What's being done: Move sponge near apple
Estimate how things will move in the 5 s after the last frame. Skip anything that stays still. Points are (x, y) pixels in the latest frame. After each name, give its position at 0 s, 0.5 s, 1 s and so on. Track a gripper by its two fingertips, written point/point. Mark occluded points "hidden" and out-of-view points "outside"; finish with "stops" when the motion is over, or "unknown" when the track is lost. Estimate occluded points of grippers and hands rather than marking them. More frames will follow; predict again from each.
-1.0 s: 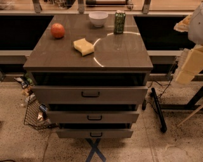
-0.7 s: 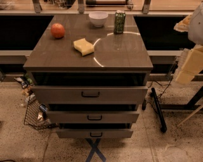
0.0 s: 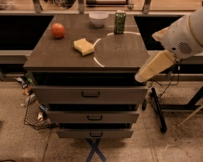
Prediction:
yellow sponge: (84, 47) (84, 47) (84, 47) (84, 47) (84, 47) (84, 47) (84, 47) (84, 47) (84, 47) (84, 47) (79, 45)
robot gripper: (137, 78)/(153, 36) (106, 76)/(132, 42) (94, 67)/(123, 36) (87, 73)/(115, 44) (82, 70)/(109, 43) (78, 64)/(103, 41) (75, 61)/(99, 40) (72, 59)/(96, 41) (72, 58)/(95, 41) (74, 54)/(90, 43) (73, 50)/(84, 42)

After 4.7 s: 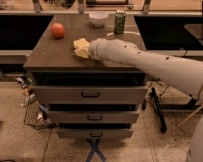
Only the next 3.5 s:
yellow sponge: (83, 47) (77, 44) (72, 41) (69, 39) (67, 38) (67, 40) stops
robot gripper: (75, 52)/(88, 44) (72, 48)/(82, 41) (69, 45)/(77, 38) (66, 43)/(74, 35) (63, 42)/(71, 35) (59, 46)/(74, 34) (64, 45)/(84, 31) (71, 43)/(92, 29)

